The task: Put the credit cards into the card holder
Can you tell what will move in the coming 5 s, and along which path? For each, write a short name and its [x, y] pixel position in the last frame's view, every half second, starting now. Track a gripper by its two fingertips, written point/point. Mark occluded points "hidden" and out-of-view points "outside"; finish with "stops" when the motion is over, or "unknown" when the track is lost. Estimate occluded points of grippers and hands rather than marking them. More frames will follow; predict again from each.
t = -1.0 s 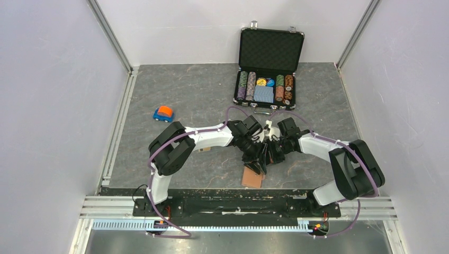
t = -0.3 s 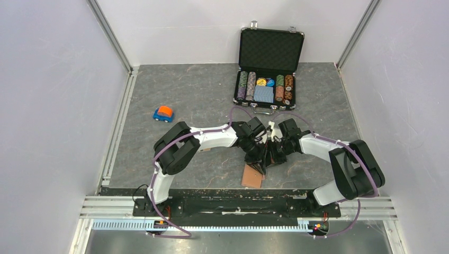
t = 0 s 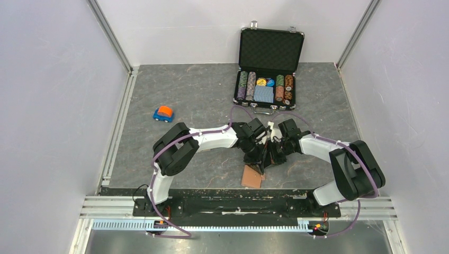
robot's left gripper: [263, 174]/[263, 174] [257, 172]/[257, 172] [255, 170]/[255, 170] [252, 172]/[252, 172] [252, 172]/[252, 172] [252, 172]/[252, 172] [251, 173]/[251, 173] [251, 174]/[251, 174] [250, 175]/[250, 175] [250, 175]/[250, 175] [242, 169]/[258, 172]
robot's right gripper: [263, 167]/[263, 167] [262, 167]/[262, 167] [262, 167]/[262, 167] [261, 163]/[261, 163] [258, 167]/[258, 167] [255, 169]/[255, 169] [255, 172]/[255, 172] [255, 174]/[255, 174] [255, 175]/[255, 175] [256, 175]/[256, 175] [258, 166]/[259, 165]

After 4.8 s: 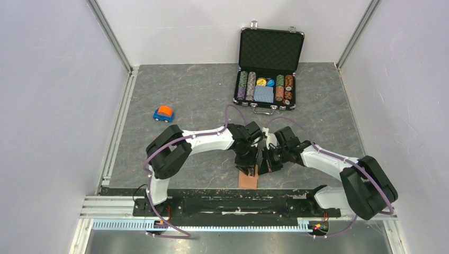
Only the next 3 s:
robot's left gripper: [248, 174]/[254, 175] [246, 155]/[260, 157] [206, 132]/[217, 125] [159, 126]/[175, 116] [164, 127]/[182, 127] [164, 121]/[181, 122] [163, 120]/[181, 120]
robot's right gripper: [258, 174]/[258, 174] [254, 153]/[268, 150] [259, 141]/[275, 139] [284, 133]/[304, 134] [300, 135]/[320, 137] [300, 124]/[321, 124] [297, 124]/[318, 123]

